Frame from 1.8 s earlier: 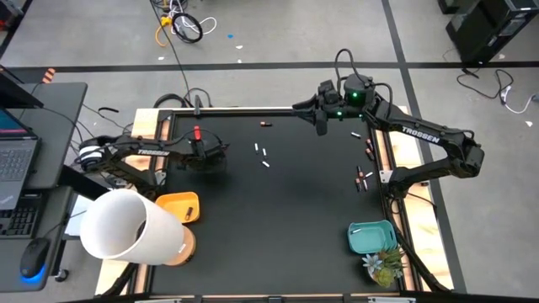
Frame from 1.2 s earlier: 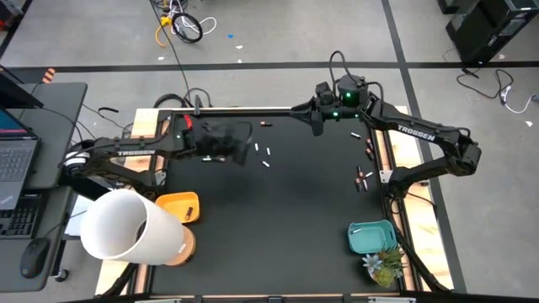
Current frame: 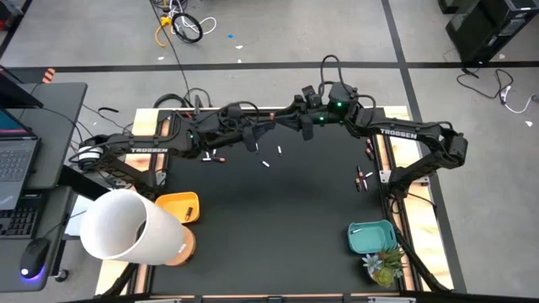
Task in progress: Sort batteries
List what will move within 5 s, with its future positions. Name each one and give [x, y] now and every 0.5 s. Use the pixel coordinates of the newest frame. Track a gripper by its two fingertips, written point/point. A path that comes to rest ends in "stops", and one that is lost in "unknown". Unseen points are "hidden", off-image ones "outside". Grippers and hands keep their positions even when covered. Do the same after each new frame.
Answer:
black and copper battery: [272, 117] hidden hidden hidden hidden hidden hidden hidden [238, 118] stops
robot's left gripper: [274, 121]/[275, 122] [275, 123]/[276, 125] [278, 128]/[279, 129] [278, 127]/[279, 129] [277, 125]/[278, 127] [270, 144]/[273, 147] [263, 136]/[267, 138] [277, 145]/[279, 148] [281, 161]/[281, 164] [282, 154]/[281, 158] [281, 158]/[281, 160]
robot's right gripper: [274, 119]/[273, 115] [271, 122]/[270, 118] [265, 124]/[264, 121] [265, 125]/[265, 124] [268, 118]/[268, 117] [293, 132]/[293, 130] [337, 174]/[337, 172] [303, 156]/[303, 154] [270, 147]/[270, 145] [263, 150]/[263, 149] [262, 153]/[262, 151]

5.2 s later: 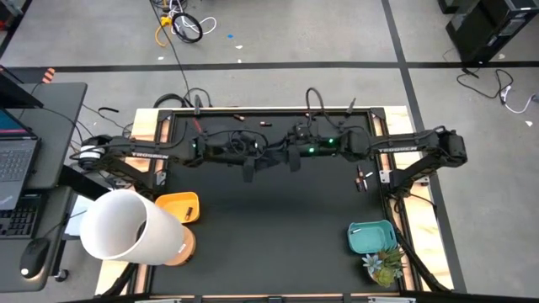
robot's left gripper: [279, 159]/[279, 161] [236, 164]/[236, 167] [193, 193]/[194, 196] [182, 205]/[183, 208] [185, 209]/[189, 213] [185, 209]/[190, 215] [218, 180]/[223, 185] [252, 169]/[257, 173] [263, 147]/[268, 150] [266, 139]/[270, 143] [266, 135]/[270, 138]
robot's right gripper: [263, 150]/[264, 146] [293, 127]/[296, 123] [286, 135]/[290, 130] [282, 129]/[286, 124] [283, 127]/[286, 123] [283, 126]/[286, 122] [283, 127]/[286, 123] [295, 148]/[298, 141] [295, 146]/[298, 140] [325, 138]/[331, 134] [348, 139]/[354, 135]

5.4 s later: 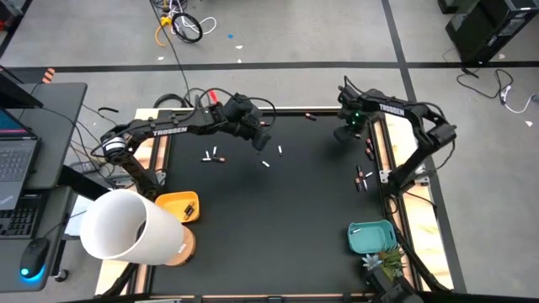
robot's left gripper: [267, 134]/[271, 137] [267, 135]/[271, 138] [281, 141]/[284, 145] [283, 141]/[285, 145] [278, 148]/[279, 152] [278, 147]/[280, 151] [279, 147]/[281, 151] [279, 147]/[281, 151] [285, 141]/[287, 145] [269, 160]/[270, 165] [264, 161]/[264, 167]
robot's right gripper: [348, 138]/[354, 134] [345, 136]/[350, 132] [346, 129]/[351, 126] [346, 139]/[350, 134] [352, 139]/[355, 133] [349, 136]/[351, 130] [351, 133]/[354, 127] [352, 136]/[356, 130] [354, 142]/[359, 137] [337, 142]/[342, 138] [313, 145]/[317, 141]

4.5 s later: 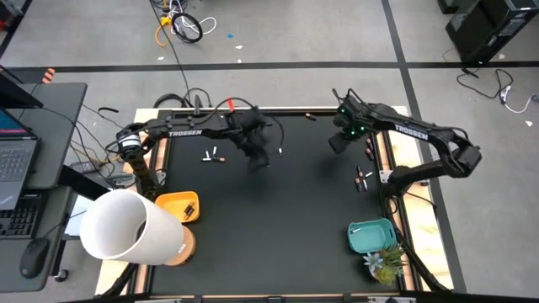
robot's left gripper: [269, 160]/[270, 165] [264, 161]/[264, 167] [266, 162]/[265, 168] [265, 166]/[264, 169] [275, 153]/[275, 154] [307, 107]/[307, 108] [313, 105]/[313, 106] [315, 109]/[315, 110] [315, 112]/[315, 113] [314, 110]/[316, 116] [308, 107]/[309, 112]
robot's right gripper: [337, 142]/[342, 138] [313, 145]/[317, 141] [313, 148]/[316, 144] [312, 154]/[316, 150] [311, 149]/[314, 146] [313, 131]/[315, 126] [309, 118]/[312, 113] [303, 119]/[304, 114] [304, 116]/[304, 115] [308, 120]/[308, 119] [350, 171]/[350, 170]

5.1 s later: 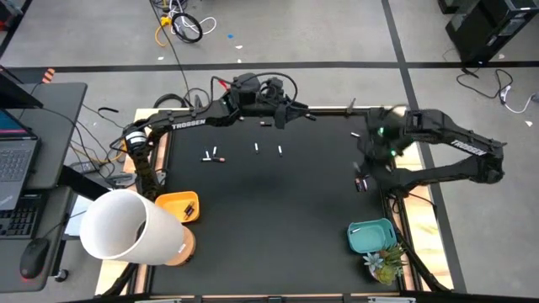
robot's left gripper: [308, 107]/[309, 112] [300, 119]/[302, 124] [296, 125]/[298, 131] [296, 126]/[298, 132] [296, 125]/[298, 132] [297, 125]/[298, 131] [298, 126]/[299, 132] [299, 131]/[301, 136] [297, 122]/[301, 127] [299, 110]/[303, 115] [299, 116]/[302, 122]
robot's right gripper: [358, 180]/[358, 179] [386, 222]/[386, 222] [374, 236]/[375, 235] [378, 239]/[379, 238] [376, 242]/[380, 239] [370, 230]/[375, 227] [350, 201]/[354, 199] [340, 183]/[345, 181] [329, 162]/[334, 160] [328, 139]/[333, 136] [336, 142]/[339, 137]

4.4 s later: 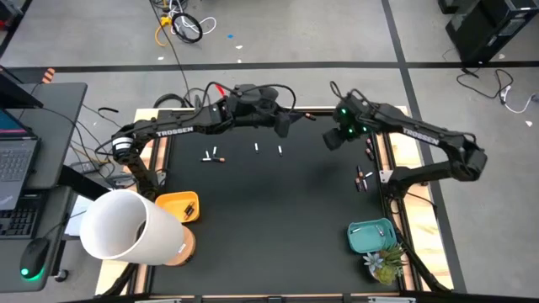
robot's left gripper: [296, 112]/[301, 115] [299, 114]/[302, 119] [299, 123]/[301, 129] [298, 122]/[301, 128] [295, 123]/[298, 129] [292, 122]/[296, 127] [292, 123]/[296, 128] [292, 129]/[295, 134] [292, 129]/[295, 135] [288, 127]/[291, 133] [267, 144]/[272, 147]
robot's right gripper: [330, 140]/[335, 137] [331, 142]/[334, 138] [346, 144]/[350, 137] [353, 141]/[358, 133] [332, 124]/[338, 119] [338, 136]/[344, 133] [324, 120]/[330, 119] [320, 126]/[325, 125] [334, 130]/[339, 129] [334, 136]/[339, 135] [314, 131]/[318, 129]

